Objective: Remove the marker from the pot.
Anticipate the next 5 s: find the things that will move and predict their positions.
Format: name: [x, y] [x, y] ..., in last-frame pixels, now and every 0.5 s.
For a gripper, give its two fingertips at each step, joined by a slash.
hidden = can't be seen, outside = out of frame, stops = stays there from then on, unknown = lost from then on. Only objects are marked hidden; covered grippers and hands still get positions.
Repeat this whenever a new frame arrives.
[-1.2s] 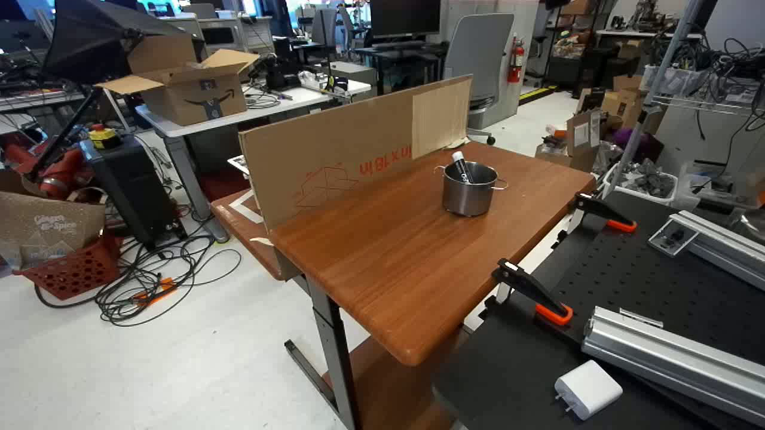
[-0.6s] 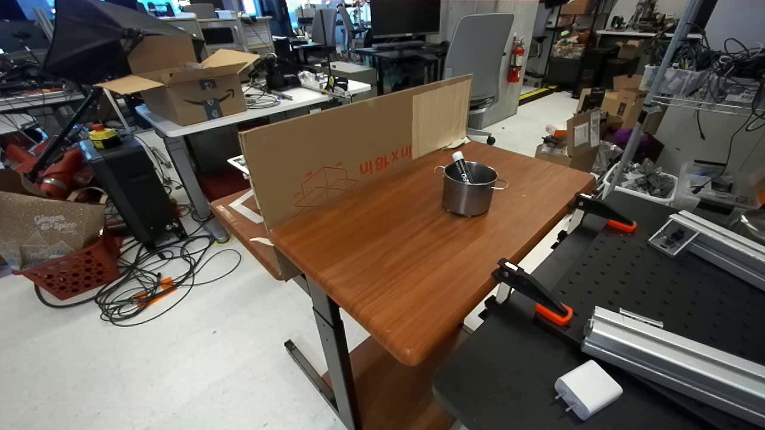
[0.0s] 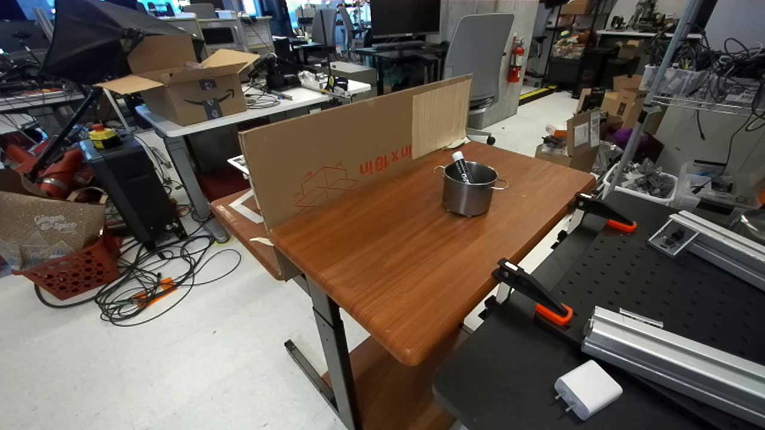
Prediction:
black and white marker: [469, 182] [469, 182] [469, 182] [469, 182] [469, 182] [469, 182] [469, 182] [469, 182] [469, 182] [465, 172] [459, 143]
gripper: outside/[562, 1] outside/[540, 5] [525, 31]/[490, 35] [505, 71]/[469, 76] [496, 109]/[460, 117] [487, 129]/[453, 138] [483, 142]/[449, 152] [472, 151]/[447, 159] [460, 156]/[452, 159] [458, 153]/[450, 155] [453, 114]/[445, 115]

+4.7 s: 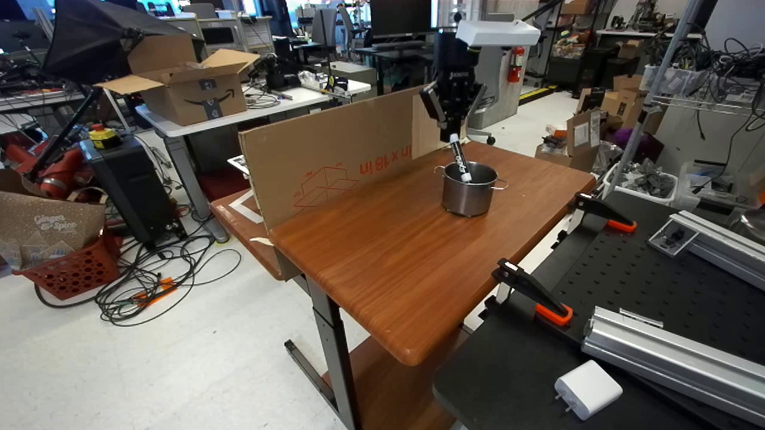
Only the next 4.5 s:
black and white marker: [463, 167] [454, 134] [433, 152] [425, 193] [423, 217] [422, 225] stops
gripper: [454, 139]/[447, 141] [447, 101]/[439, 101] [422, 119]/[413, 120] [410, 164]/[401, 167] [405, 193]/[397, 196] [402, 210]/[395, 214] [401, 207]/[386, 215] [407, 195]/[374, 211] [399, 179]/[363, 195] [400, 175]/[364, 191]

